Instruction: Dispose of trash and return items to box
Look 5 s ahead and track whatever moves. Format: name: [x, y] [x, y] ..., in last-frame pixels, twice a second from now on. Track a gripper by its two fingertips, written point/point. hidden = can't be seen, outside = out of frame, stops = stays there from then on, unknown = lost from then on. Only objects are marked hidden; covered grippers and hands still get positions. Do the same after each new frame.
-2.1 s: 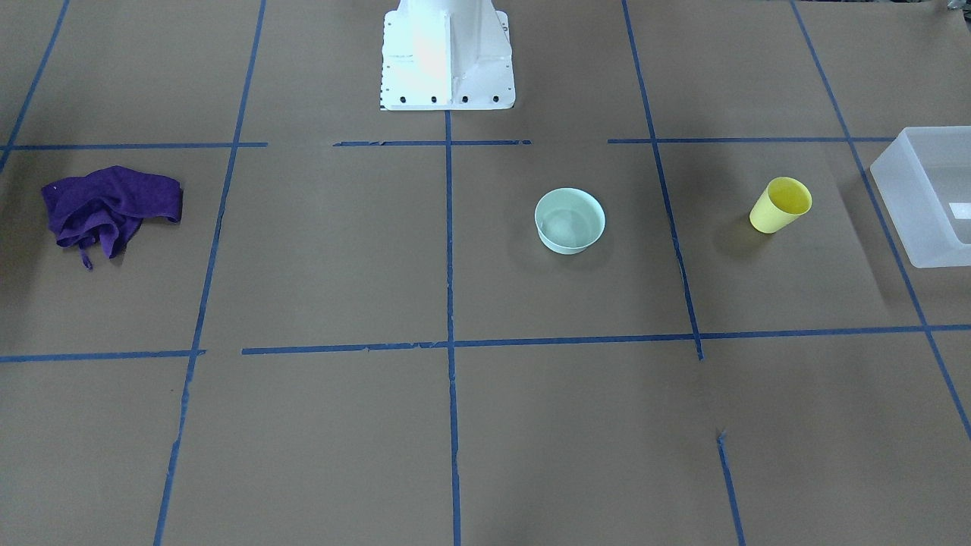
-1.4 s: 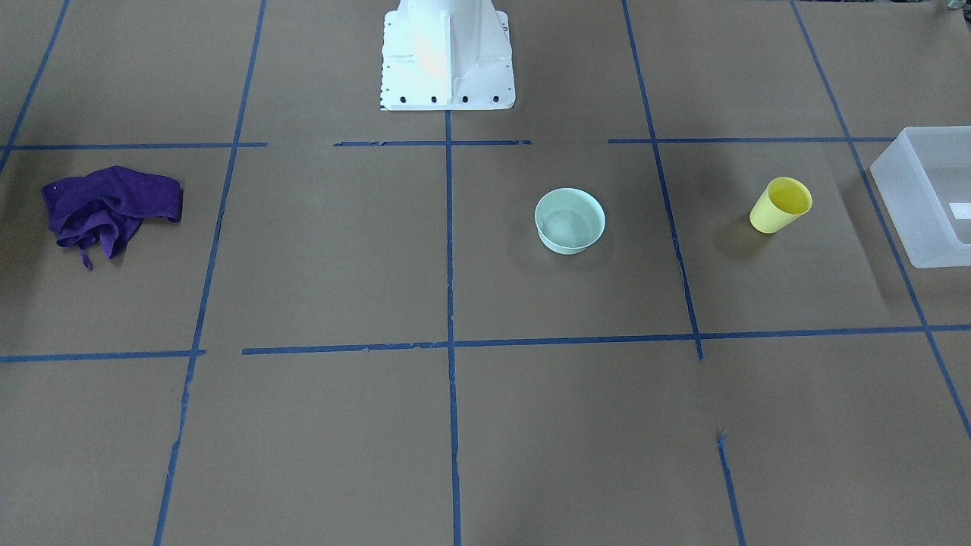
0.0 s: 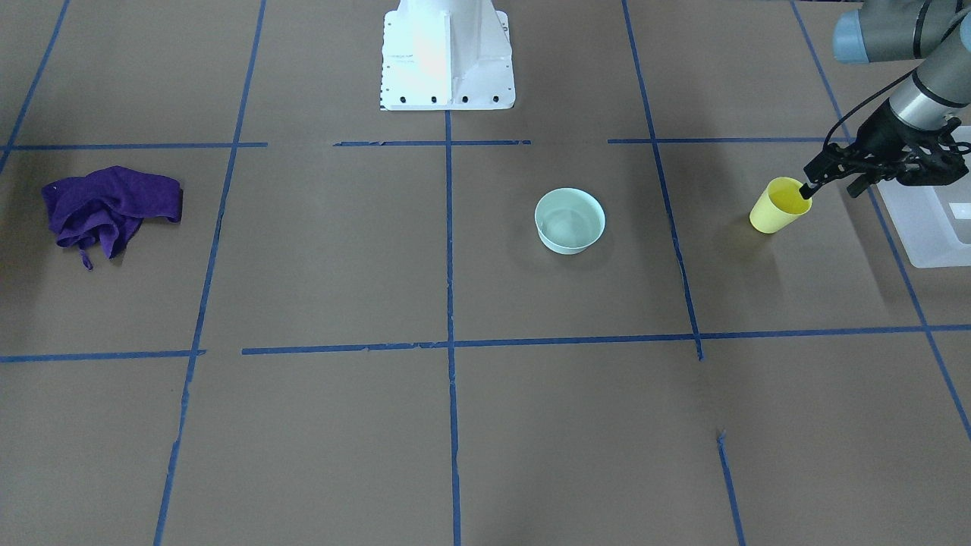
yellow cup: [780, 205] [780, 205] [780, 204] [779, 201] [781, 197] [794, 186] [823, 181] [898, 197] [948, 208] hidden hidden
robot's left gripper: [848, 194]/[804, 195] [830, 195]/[786, 197] [820, 201]/[781, 203] [801, 207]/[786, 208] [794, 197]/[793, 197] [799, 185]/[797, 185] [833, 184]/[832, 184] [911, 200]/[909, 200] outside outside outside
robot's right gripper: outside outside outside outside outside outside outside [76, 183]/[22, 211] [114, 176]/[64, 204] [126, 178]/[79, 205] [125, 178]/[79, 203]

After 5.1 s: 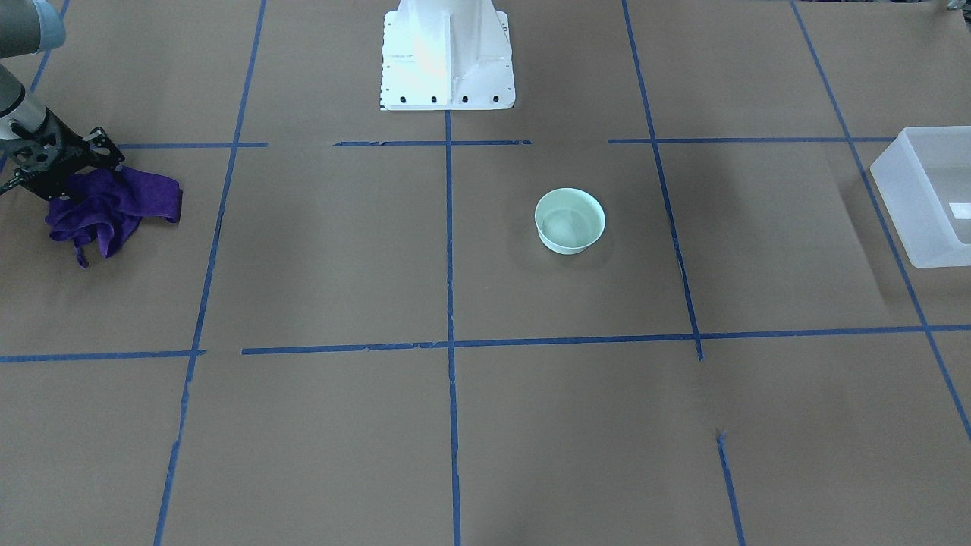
purple cloth: [109, 208] [102, 206] [96, 204] [68, 214] [21, 235] hidden hidden hidden hidden hidden hidden
robot's left gripper: outside outside outside outside outside outside outside outside/[969, 195] outside outside outside/[929, 208]
robot's right gripper: [124, 179]/[81, 203] [109, 192]/[104, 194] [95, 183]/[91, 185] [36, 175]/[32, 176] outside outside outside outside outside outside outside

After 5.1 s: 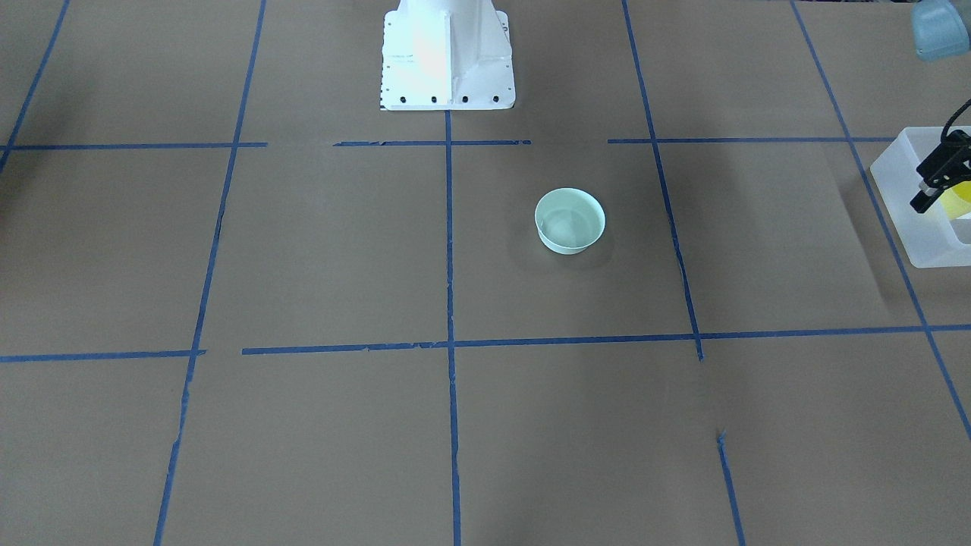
pale green bowl: [569, 220] [569, 220] [569, 220] [569, 220] [569, 220] [566, 219] [563, 217] [580, 202] [655, 214] [736, 229] hidden
robot's left gripper: outside/[918, 210] [862, 221]/[809, 215] [737, 212]/[689, 211] [663, 210]/[617, 212] [616, 218]/[574, 223] [605, 216]/[572, 220] [590, 216]/[588, 216] [605, 197]/[603, 198] [661, 215]/[659, 215] [753, 231]/[751, 231] [906, 232]/[903, 232]

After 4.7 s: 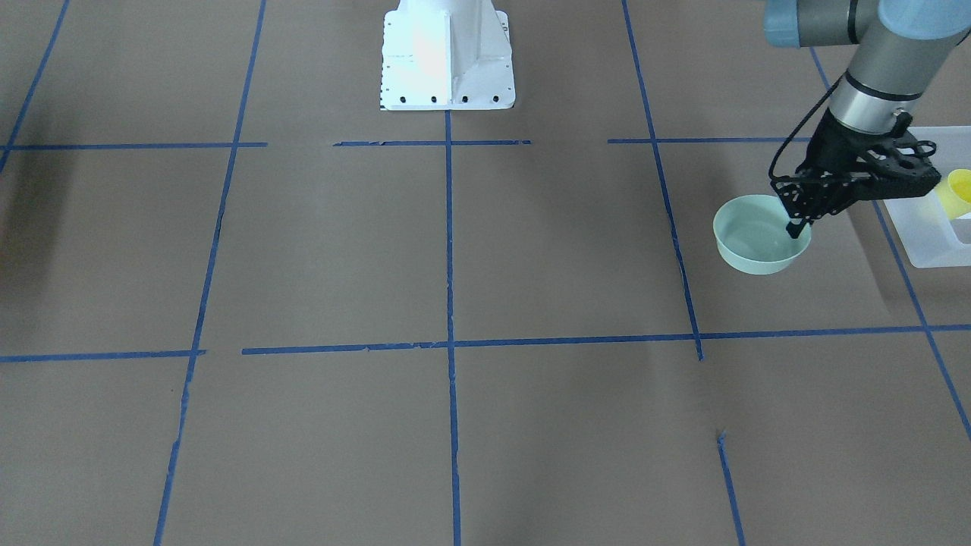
robot's left gripper: [794, 235]/[792, 235] [955, 228]/[953, 228] outside outside outside outside outside outside outside outside outside

